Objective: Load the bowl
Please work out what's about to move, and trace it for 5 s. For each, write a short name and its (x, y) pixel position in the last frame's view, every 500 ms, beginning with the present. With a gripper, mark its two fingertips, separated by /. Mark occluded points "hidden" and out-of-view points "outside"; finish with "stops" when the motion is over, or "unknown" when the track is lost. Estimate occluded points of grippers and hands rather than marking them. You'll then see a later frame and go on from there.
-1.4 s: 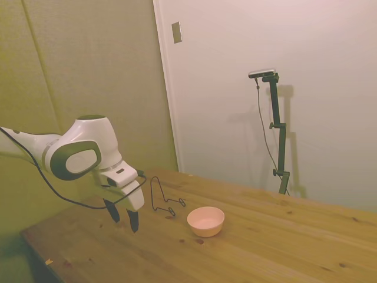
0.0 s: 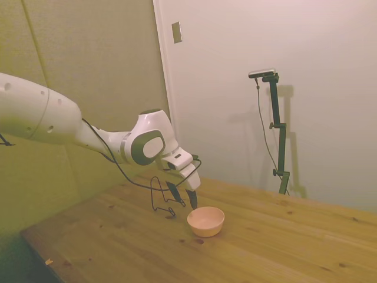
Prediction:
pink bowl: (206, 222) (206, 222) (206, 222) (206, 222) (202, 219) (189, 206) (176, 193) (165, 183) (165, 187) (165, 190) (165, 191)
robot gripper: (178, 202)/(194, 210) (183, 213)/(199, 222) (187, 218)/(200, 226) (190, 218)/(198, 225) (190, 216)/(193, 218) (177, 200)/(180, 202) (164, 184)/(167, 186) (154, 172)/(156, 174) (155, 176)/(157, 177) (155, 179)/(157, 180) (155, 180)/(158, 182)

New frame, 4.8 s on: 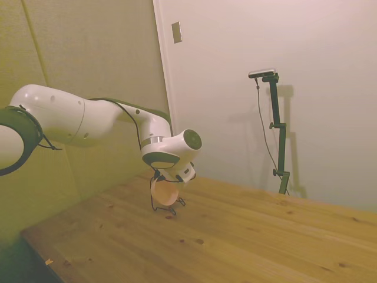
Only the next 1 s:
robot gripper: (155, 179)/(157, 181) (155, 181)/(159, 184) (159, 177)/(168, 187)

